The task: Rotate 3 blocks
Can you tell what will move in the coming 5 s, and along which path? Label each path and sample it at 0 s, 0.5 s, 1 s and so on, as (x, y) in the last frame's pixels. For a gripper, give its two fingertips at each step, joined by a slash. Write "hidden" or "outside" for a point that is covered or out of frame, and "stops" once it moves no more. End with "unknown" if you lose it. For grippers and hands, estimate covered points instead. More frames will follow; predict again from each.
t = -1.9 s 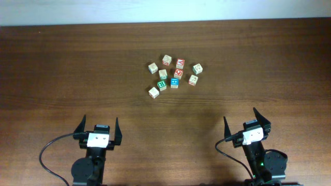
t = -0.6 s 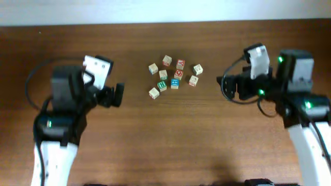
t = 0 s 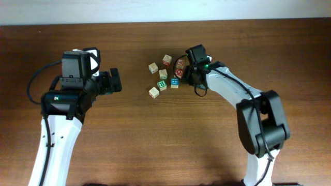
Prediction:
blue H block: (174, 83) (174, 83) (174, 83) (177, 87) (183, 108) (184, 119) (185, 118) (188, 119) (190, 119) (185, 121) (183, 121)
green R block: (162, 85) (162, 85) (162, 85) (162, 85) (162, 85) hidden hidden (179, 120) (179, 120) (176, 121) (175, 121)
robot's left gripper: (90, 79)/(118, 75) (90, 81)/(118, 76) (90, 80)/(117, 76) (90, 80)/(118, 76) (90, 80)/(118, 76) (90, 80)/(118, 76) (90, 80)/(117, 76) (90, 80)/(117, 76) (92, 84)/(119, 79) (156, 110)/(156, 110) (133, 88)/(133, 88)
robot's right gripper: (185, 76)/(197, 80) (197, 114)/(201, 114) (168, 75)/(185, 71) (172, 81)/(176, 81) (178, 121)/(182, 121) (178, 116)/(188, 117) (157, 83)/(166, 81) (173, 114)/(178, 114) (200, 103)/(213, 103) (199, 118)/(199, 118) (176, 104)/(176, 104)

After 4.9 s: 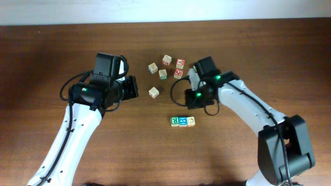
cream block with red edges: (191, 121) (191, 121) (192, 121) (193, 121) (193, 121) (192, 121) (189, 120) (182, 117) (177, 114) stops
blue H block: (183, 121) (183, 121) (184, 121) (185, 121) (186, 121) (184, 121) (181, 120) (176, 118) stops
robot's left gripper: (134, 88)/(134, 88) (132, 88)/(132, 88) (131, 90)/(131, 90) (168, 122)/(168, 122) (174, 122)/(174, 122) (174, 122)/(174, 122) (172, 122)/(172, 122) (166, 121)/(166, 121) (169, 123)/(169, 123) (157, 112)/(157, 112) (156, 111)/(156, 111)
robot's right gripper: (190, 104)/(192, 104) (173, 113)/(173, 113) (173, 101)/(176, 101) (203, 116)/(203, 116) (201, 122)/(201, 122) (197, 122)/(197, 122) (196, 121)/(196, 121) (187, 116)/(187, 116) (175, 115)/(175, 115) (176, 113)/(180, 113) (179, 107)/(186, 105)

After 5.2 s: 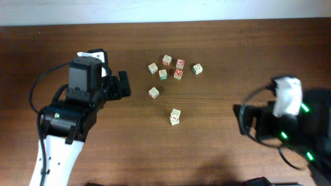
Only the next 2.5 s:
robot's left gripper: (100, 80)/(129, 76) (93, 80)/(123, 76) (93, 80)/(123, 76) (89, 115)/(118, 118) stops
robot's right gripper: (230, 105)/(260, 102) (254, 108)/(285, 110) (236, 112)/(263, 112) stops

